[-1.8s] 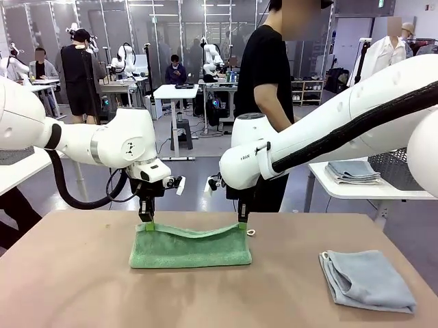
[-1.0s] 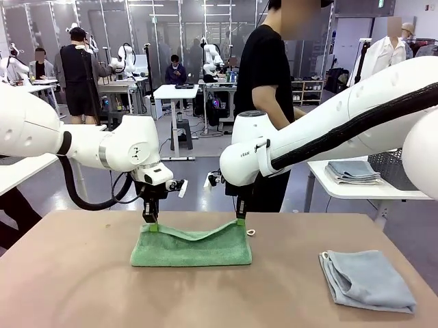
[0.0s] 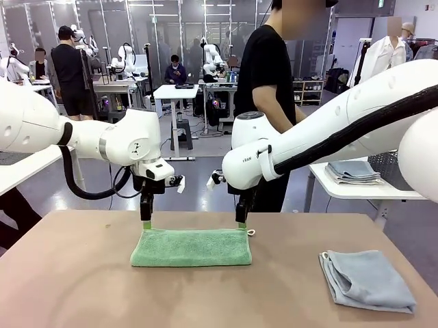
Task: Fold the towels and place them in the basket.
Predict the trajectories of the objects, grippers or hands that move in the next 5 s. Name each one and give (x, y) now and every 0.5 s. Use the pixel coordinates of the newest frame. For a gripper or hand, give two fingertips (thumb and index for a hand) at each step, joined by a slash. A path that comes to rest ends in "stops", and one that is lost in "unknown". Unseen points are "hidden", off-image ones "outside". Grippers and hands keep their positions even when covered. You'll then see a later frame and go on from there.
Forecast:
green towel: (192, 248) (192, 248) (192, 248) (192, 248) (192, 248) (192, 248) (192, 248) (193, 248) (194, 248) (196, 248) (231, 250)
hand on the right: outside outside outside outside outside outside outside outside (313, 136)/(322, 137) (326, 127)/(335, 126) outside
robot's left gripper: (148, 229)/(151, 215) (151, 218)/(143, 205) (147, 220)/(136, 206) (146, 210)/(134, 196) (99, 143)/(81, 128) (39, 91)/(10, 74) outside outside stops
robot's right gripper: (248, 210)/(242, 227) (258, 212)/(238, 225) (256, 217)/(233, 227) (256, 219)/(233, 228) (261, 232)/(234, 236) (262, 240)/(235, 242) (260, 245)/(234, 246) (254, 247)/(237, 248) (244, 248)/(240, 248) (244, 247)/(243, 247) (279, 237)/(278, 237)

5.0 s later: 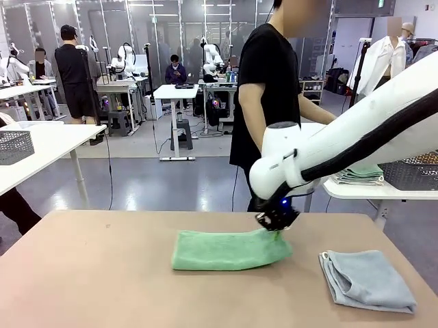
green towel: (231, 250) (243, 250) (239, 250) (231, 250) (226, 251) stops
dark gray perforated basket: (407, 167) (407, 166) hidden hidden hidden hidden hidden hidden hidden (342, 139) (342, 139)
robot's right gripper: (279, 237)/(278, 237) (280, 223)/(279, 223) (242, 221)/(241, 221) (215, 233)/(214, 233) (215, 236)/(203, 239) (219, 233)/(195, 239) (219, 231)/(192, 237) (219, 231)/(191, 238) (219, 231)/(192, 238) (222, 216)/(192, 219) (265, 235)/(235, 229)

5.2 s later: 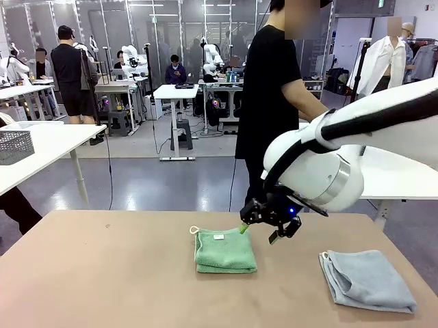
green towel: (225, 251) (225, 251) (225, 251) (225, 251) (221, 251) (218, 251) (216, 251) (226, 247) (254, 237) (281, 227) (312, 237)
hand on the left: outside outside outside outside outside outside outside outside outside (220, 200)/(216, 203) (205, 198)/(202, 202)
hand on the right: outside outside (317, 127)/(327, 126) (324, 121)/(334, 117) outside outside outside outside outside (274, 180)/(275, 184) (271, 183)/(272, 189)
robot's right gripper: (268, 242)/(241, 231) (265, 253)/(243, 238) (259, 257)/(238, 242) (251, 255)/(232, 241) (244, 255)/(232, 246) (237, 252)/(235, 251) (234, 251)/(232, 250) (234, 251)/(233, 250) (244, 220)/(243, 220) (280, 208)/(279, 208) (320, 215)/(318, 215)

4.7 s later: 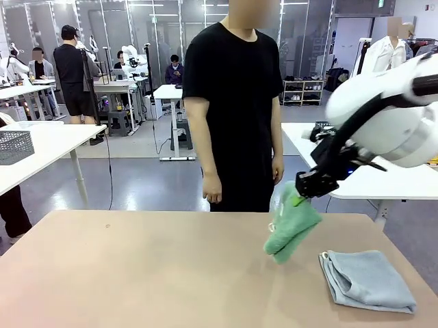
green towel: (292, 223) (326, 246) (353, 261) (368, 275) (372, 285) stops
hand on the left: (220, 200)/(216, 203) (195, 197)/(192, 202) (207, 196)/(206, 201) (229, 196)/(228, 201) (235, 195)/(233, 201) (232, 196)/(229, 202) (219, 198)/(216, 204) (218, 198)/(215, 205) (219, 199)/(216, 205) (227, 199)/(224, 205) (233, 198)/(230, 204)
hand on the right: (274, 180)/(275, 184) (269, 186)/(271, 192) (277, 189)/(279, 196) (290, 192)/(291, 199) (296, 197)/(297, 203) (297, 198)/(298, 204) (287, 199)/(288, 206) (286, 200)/(287, 207) (289, 201)/(289, 209) (293, 202)/(293, 209) (296, 203)/(296, 209)
robot's right gripper: (298, 205)/(297, 204) (331, 227)/(329, 227) (358, 242)/(357, 242) (402, 264)/(391, 267) (411, 268)/(385, 276) (410, 253)/(381, 263) (412, 256)/(383, 266) (412, 256)/(383, 266) (412, 254)/(383, 264) (431, 178)/(404, 193) outside/(433, 126)

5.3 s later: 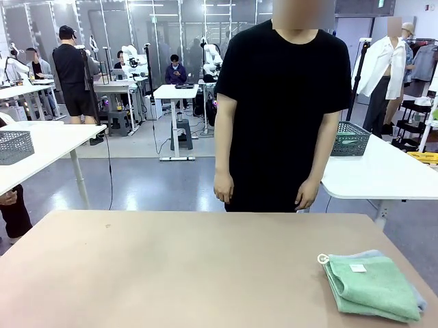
green towel: (372, 288) (372, 288) (371, 281) (370, 274) (359, 263) (342, 207) (345, 149) (349, 123) (344, 133) stops
light blue folded towel: (374, 284) (374, 284) (374, 284) (374, 284) (360, 273) (342, 219) (345, 158) (348, 131) (343, 141) hidden hidden
hand on the left: (232, 197)/(228, 204) (222, 207)/(217, 213) (207, 209)/(203, 215) (193, 210)/(188, 216) (196, 213)/(190, 219) (217, 215)/(211, 222) (259, 204)/(253, 210) (284, 193)/(278, 198) (285, 189)/(279, 194) (296, 187)/(290, 193) (294, 184)/(289, 191)
hand on the right: (296, 203)/(296, 210) (300, 203)/(301, 208) (335, 225)/(343, 228) (370, 248)/(385, 248) (356, 240)/(371, 241) (343, 189)/(345, 190) (329, 141)/(343, 136) (331, 122)/(344, 114) (335, 131)/(341, 126) (309, 133)/(318, 128) outside

